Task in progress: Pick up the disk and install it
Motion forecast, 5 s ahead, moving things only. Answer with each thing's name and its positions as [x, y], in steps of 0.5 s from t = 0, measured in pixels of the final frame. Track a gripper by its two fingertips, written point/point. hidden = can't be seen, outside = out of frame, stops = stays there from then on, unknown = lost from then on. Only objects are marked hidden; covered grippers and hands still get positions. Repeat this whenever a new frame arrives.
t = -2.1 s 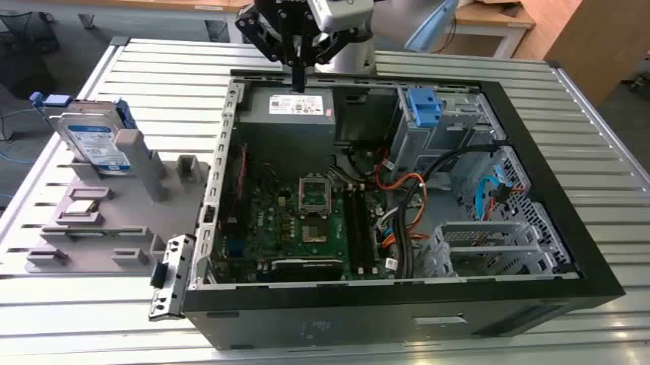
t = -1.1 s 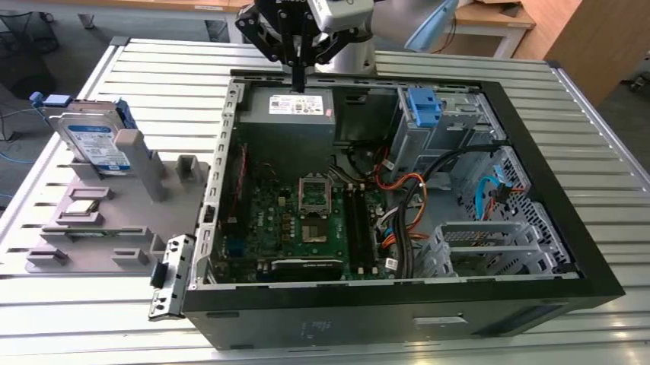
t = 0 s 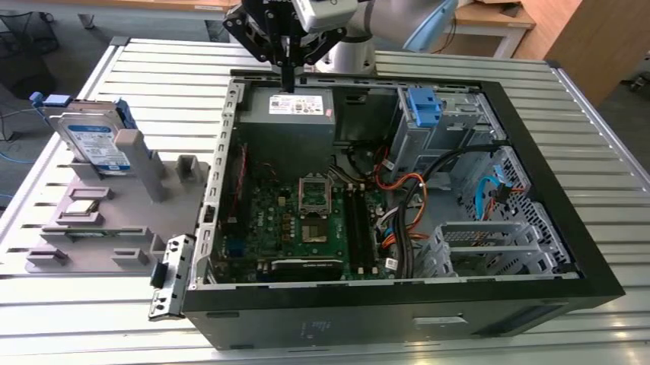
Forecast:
gripper: [292, 92]/[292, 92] [291, 92]/[291, 92] [291, 92]/[290, 92] [291, 92]/[290, 92] [287, 92]/[287, 92] [281, 92]/[281, 92] [273, 93]/[272, 93] [266, 93]/[265, 93] [261, 93]/[261, 93] [256, 93]/[256, 93] [252, 93]/[252, 93]

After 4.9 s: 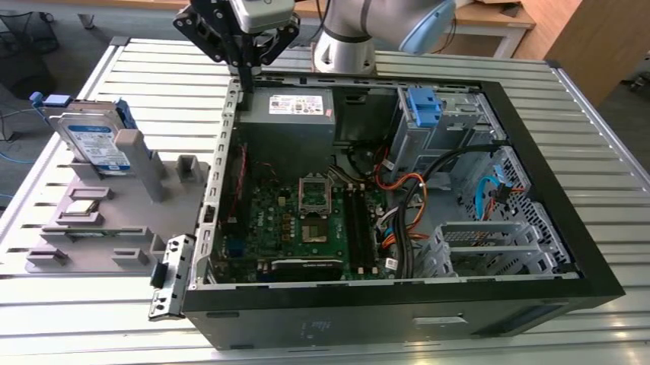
gripper: [253, 93]/[252, 93] [250, 93]/[249, 93] [246, 94]/[245, 94] [243, 94]/[242, 94] [242, 94]/[242, 94] [241, 94]/[240, 94] [238, 94]/[237, 94] [235, 94]/[234, 94] [230, 94]/[229, 94] [226, 94]/[226, 94] [223, 94]/[223, 94]

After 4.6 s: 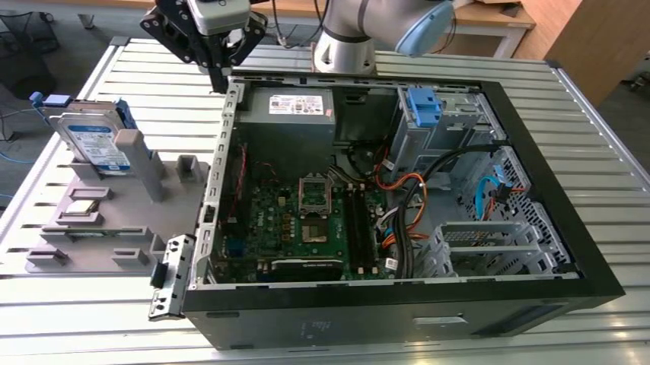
gripper: [226, 94]/[225, 94] [223, 94]/[222, 94] [219, 94]/[219, 94] [216, 95]/[216, 95] [213, 95]/[212, 95] [209, 95]/[208, 95] [204, 95]/[204, 95] [200, 95]/[199, 95] [194, 95]/[194, 95] [189, 95]/[189, 95] [185, 96]/[184, 96]

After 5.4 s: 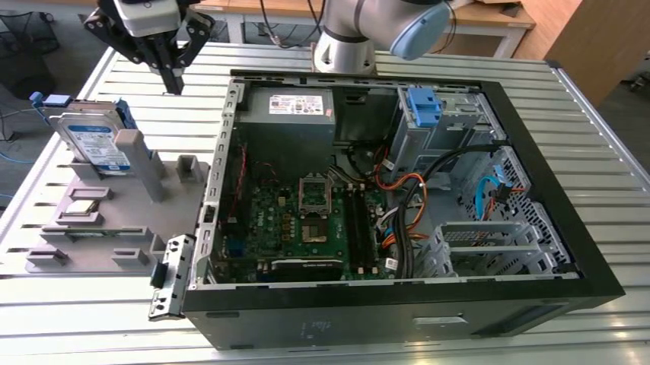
gripper: [181, 96]/[180, 96] [175, 96]/[175, 96] [170, 96]/[170, 96] [165, 96]/[164, 96] [159, 97]/[158, 97] [153, 97]/[152, 97] [145, 98]/[144, 98] [136, 98]/[135, 98] [129, 99]/[129, 99] stops

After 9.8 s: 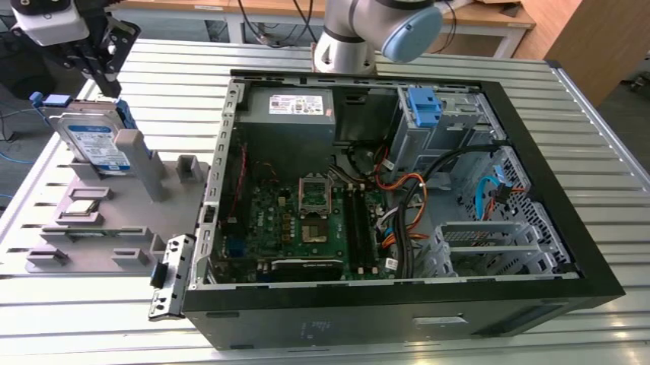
gripper: [118, 101]/[118, 101] [115, 101]/[114, 101] [111, 102]/[110, 102] [107, 102]/[107, 102] [104, 102]/[103, 102] [100, 103]/[99, 103] [95, 102]/[95, 102] [88, 103]/[88, 103] [83, 104]/[83, 104] stops

